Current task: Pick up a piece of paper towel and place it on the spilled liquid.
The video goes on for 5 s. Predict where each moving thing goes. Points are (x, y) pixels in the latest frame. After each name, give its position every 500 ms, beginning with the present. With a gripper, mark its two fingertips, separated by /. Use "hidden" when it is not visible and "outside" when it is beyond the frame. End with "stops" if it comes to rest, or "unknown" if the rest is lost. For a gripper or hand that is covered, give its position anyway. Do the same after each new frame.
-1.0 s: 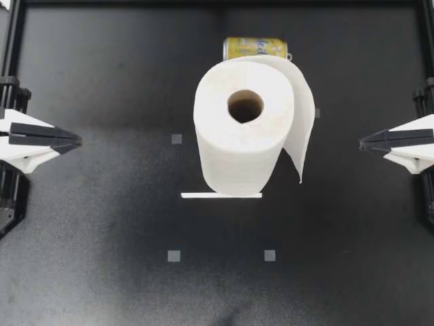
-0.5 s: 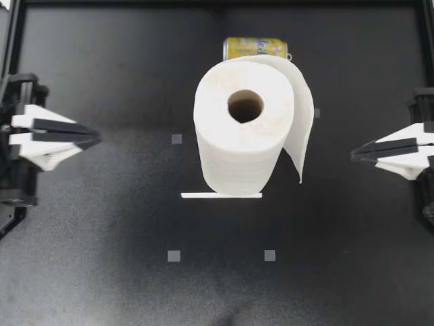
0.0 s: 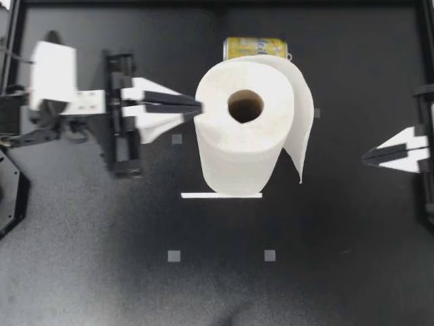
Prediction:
white paper towel sheet: (290, 115) (290, 115) (290, 115) (290, 115) (290, 115) (291, 114) (300, 118) (308, 131) (314, 147) (321, 152) (331, 141)
left gripper: (202, 105)/(202, 110) (226, 102)/(226, 107) (238, 103)/(238, 108) (237, 103)/(237, 108) (237, 103)/(237, 108) (236, 104)/(236, 108) (235, 104)/(235, 109) (236, 104)/(236, 108) stops
right gripper: (362, 161)/(362, 157) (358, 168)/(360, 163) (332, 182)/(334, 178) (291, 194)/(332, 167) (288, 160)/(330, 142) (286, 139)/(323, 120) (293, 129)/(309, 120) (311, 139)/(314, 136) (333, 157)/(336, 154) (350, 160)/(353, 158) (359, 142)/(361, 139)

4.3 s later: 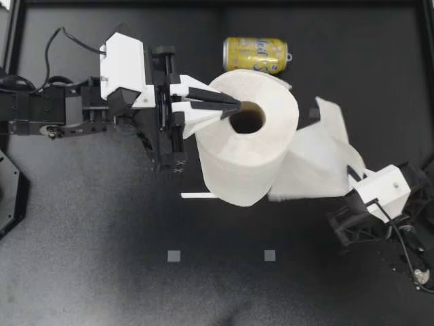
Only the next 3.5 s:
white paper towel sheet: (317, 156) (327, 145) (337, 134) (343, 122) (334, 104) (326, 86) (319, 70) (320, 64)
left gripper: (241, 103)/(241, 108) (239, 104)/(239, 109) (237, 105)/(237, 109) (235, 105)/(235, 110) (232, 102)/(232, 108) (228, 100)/(228, 106) (225, 98)/(225, 104) (224, 99)/(224, 105)
right gripper: (347, 168)/(349, 165) (355, 150)/(358, 147) (364, 131)/(366, 128) (369, 113)/(370, 109) (356, 93)/(358, 89) (343, 72)/(345, 69) (332, 56)/(334, 52) (327, 53)/(329, 49)

